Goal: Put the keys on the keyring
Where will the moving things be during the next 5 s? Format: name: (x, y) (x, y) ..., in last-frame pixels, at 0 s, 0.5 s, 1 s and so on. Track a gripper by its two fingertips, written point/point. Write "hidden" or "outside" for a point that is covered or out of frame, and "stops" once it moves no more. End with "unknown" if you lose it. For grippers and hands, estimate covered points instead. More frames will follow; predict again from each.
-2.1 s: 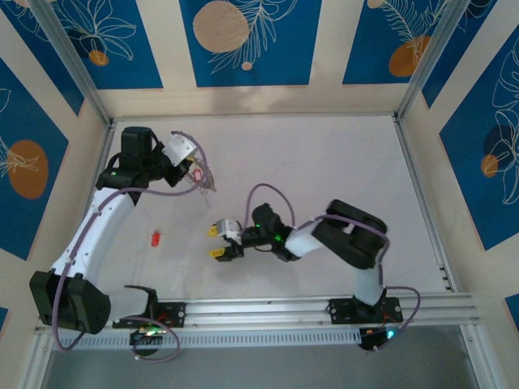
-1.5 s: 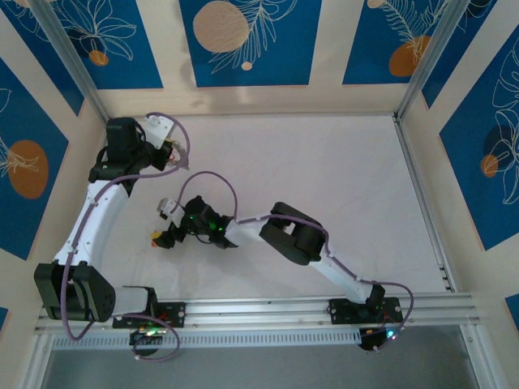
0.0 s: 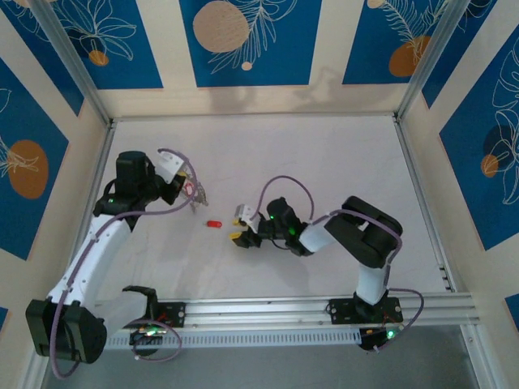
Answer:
large metal keyring: (192, 188) (187, 187) (185, 190) (183, 194) (187, 194) (191, 195) (191, 200) (192, 203) (194, 204) (195, 205) (199, 205)
key with red tag: (215, 224) (214, 223) hidden hidden hidden hidden (249, 252) (252, 252) (257, 252) (263, 251) hidden
robot's left gripper: (183, 174)/(183, 174) (177, 176)/(177, 176) (171, 177)/(171, 177) (170, 177)/(170, 177) (172, 178)/(172, 178) (177, 180)/(177, 180) (180, 185)/(180, 185) (181, 186)/(181, 186) (182, 188)/(182, 188) (184, 188)/(184, 188) (188, 188)/(188, 188)
robot's right gripper: (230, 235)/(233, 223) (206, 228)/(207, 218) (204, 228)/(206, 220) (211, 237)/(211, 231) (244, 259)/(245, 250) (242, 250)/(241, 239) (249, 248)/(245, 236) (248, 256)/(245, 247) (247, 252)/(247, 252) (252, 248)/(252, 248) (255, 248)/(255, 244)

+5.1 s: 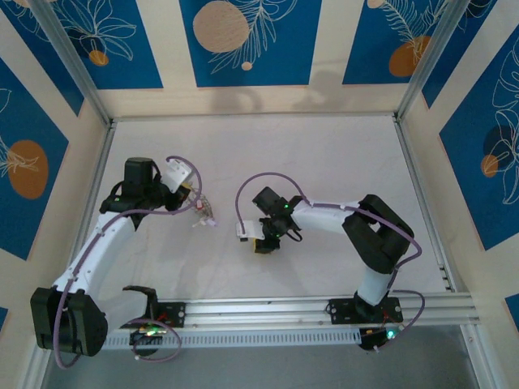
key with red tag: hidden hidden (270, 251) hidden hidden (262, 257) (261, 257) (260, 258) (261, 259) stops
robot's right gripper: (256, 249)/(255, 242) (260, 251)/(260, 246) (261, 250)/(260, 244) (265, 252)/(264, 243) (266, 252)/(265, 245) (265, 249)/(265, 249) (263, 253)/(263, 248) (263, 255)/(262, 250) stops

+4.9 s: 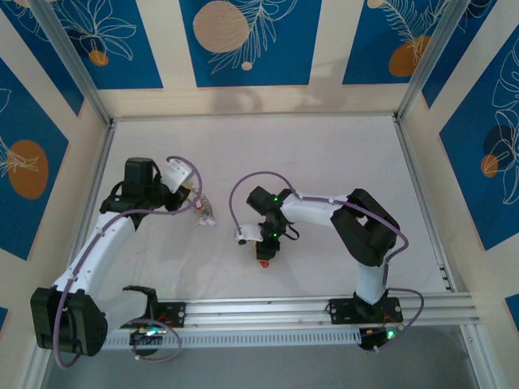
large metal keyring: (200, 204) (200, 204) (200, 204) (222, 217) (236, 226) (242, 238) (242, 233) (242, 233) (242, 232) stops
key with red tag: (264, 260) (265, 260) (260, 261) (262, 232) (259, 219) (249, 228) (247, 223) stops
robot's left gripper: (189, 189)/(189, 189) (189, 189)/(189, 189) (189, 189)/(189, 189) (209, 195)/(209, 195) (228, 212)/(228, 212) (236, 225)/(236, 225) (238, 223)/(238, 223) stops
robot's right gripper: (259, 258)/(258, 251) (261, 256)/(260, 253) (261, 254)/(261, 254) (264, 233)/(264, 233) (262, 212)/(262, 212) (251, 224)/(251, 223) (250, 217)/(250, 217) (250, 217)/(250, 217) (252, 215)/(252, 215) (248, 217)/(248, 216) (244, 216)/(244, 216)

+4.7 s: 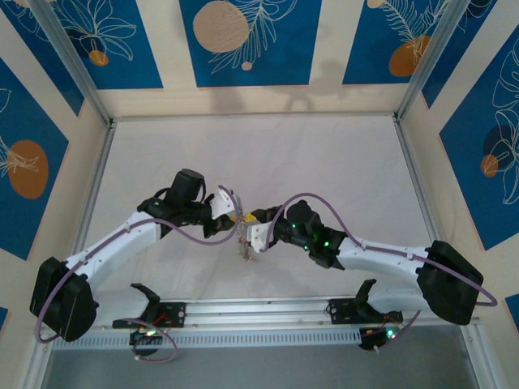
large metal keyring: (242, 229) (242, 229) (241, 228) (244, 232) (247, 237) (246, 240) (246, 241) (247, 241) (247, 242) (247, 243) (251, 244)
key with red tag: (244, 220) (243, 222) (243, 223) (245, 228) (248, 230) (248, 234) (248, 237) (250, 238) (251, 238) (252, 237) (256, 235)
robot's left gripper: (239, 221)/(239, 221) (238, 221)/(238, 221) (237, 221)/(237, 221) (240, 218)/(240, 218) (243, 222)/(243, 222) (245, 227)/(245, 227) (245, 229)/(245, 229) (246, 227)/(246, 231) stops
robot's right gripper: (247, 216)/(247, 216) (243, 216)/(243, 216) (244, 219)/(244, 218) (257, 217)/(258, 208) (257, 222)/(257, 212) (250, 231)/(250, 224) (249, 230)/(249, 228) (249, 230)/(249, 230) (249, 229)/(249, 229) (253, 229)/(253, 228) (254, 227)/(254, 227)

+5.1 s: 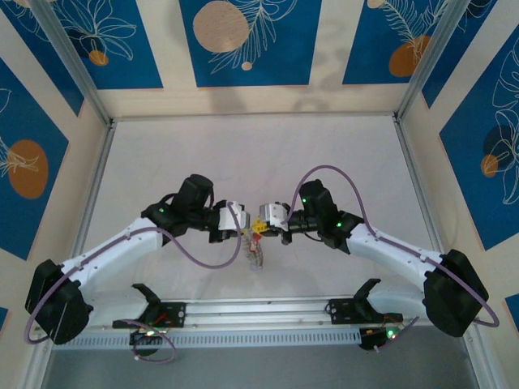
robot's left gripper: (248, 227)/(248, 229) (248, 226)/(248, 226) (240, 208)/(244, 217) (224, 205)/(238, 212) (223, 237)/(237, 237) (224, 238)/(235, 239) (225, 224)/(235, 226) (224, 222)/(234, 226) (224, 226)/(233, 230) stops
robot's right gripper: (253, 227)/(253, 226) (260, 220)/(260, 219) (284, 191)/(292, 187) (274, 213)/(283, 213) (269, 231)/(276, 232) (261, 248)/(267, 250) (274, 213)/(278, 215) (270, 224)/(271, 225) (262, 223)/(264, 225) (258, 226)/(260, 228) (259, 226)/(259, 227)

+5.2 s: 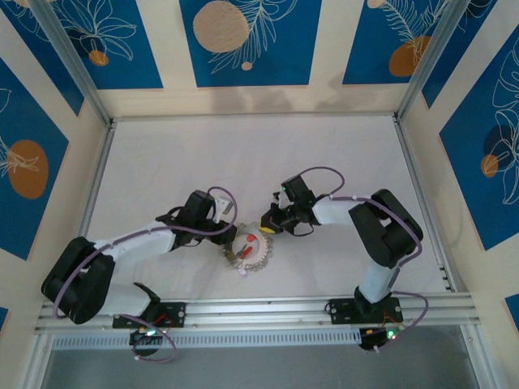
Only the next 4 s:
large metal keyring: (247, 246) (247, 238) (246, 229) (248, 235) (253, 238) stops
key with red tag: (251, 237) (256, 222) (252, 216) (247, 221) (245, 231) (245, 234) (246, 236) stops
robot's left gripper: (225, 228)/(234, 231) (220, 205)/(232, 211) (220, 203)/(232, 213) (236, 212)/(242, 223) (245, 219)/(247, 225) (244, 225)/(245, 230) (243, 226)/(245, 234) (246, 226)/(248, 235) (247, 228)/(248, 236)
robot's right gripper: (260, 227)/(260, 227) (254, 214)/(254, 214) (250, 212)/(250, 212) (250, 220)/(250, 219) (250, 223)/(250, 223) (252, 224)/(252, 223) (253, 229)/(253, 228) (252, 232)/(252, 231) (253, 233)/(253, 233)

